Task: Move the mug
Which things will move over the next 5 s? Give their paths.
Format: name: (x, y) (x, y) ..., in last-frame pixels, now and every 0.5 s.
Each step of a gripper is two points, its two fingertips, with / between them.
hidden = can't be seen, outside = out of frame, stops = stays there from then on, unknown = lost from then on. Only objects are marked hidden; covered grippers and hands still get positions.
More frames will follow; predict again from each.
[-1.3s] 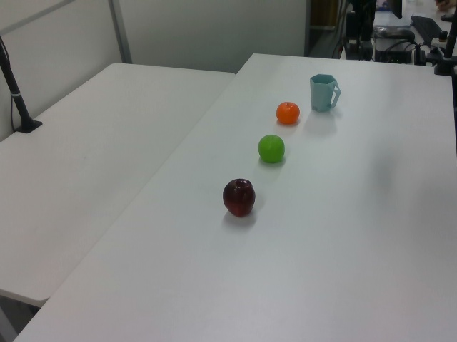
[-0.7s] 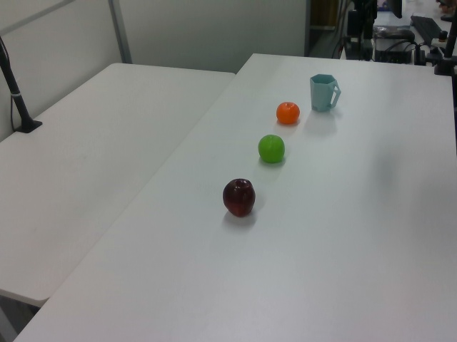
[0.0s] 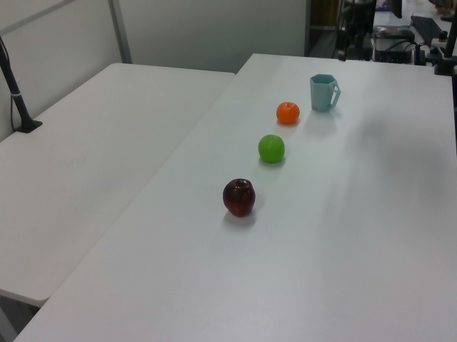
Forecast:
teal hexagonal mug: (324, 93) (324, 93) (324, 93) (324, 93) (324, 92) (322, 92) (321, 76) (325, 83) (334, 122) (333, 140) (332, 144)
gripper: (358, 47)/(343, 59) (352, 70)/(337, 80) (348, 80)/(333, 90) (344, 86)/(331, 96) (339, 93)/(333, 97) (338, 94)/(334, 97) (336, 78)/(332, 81) (342, 71)/(339, 73) (353, 115)/(352, 120) (353, 138)/(351, 143) (354, 140)/(350, 148)

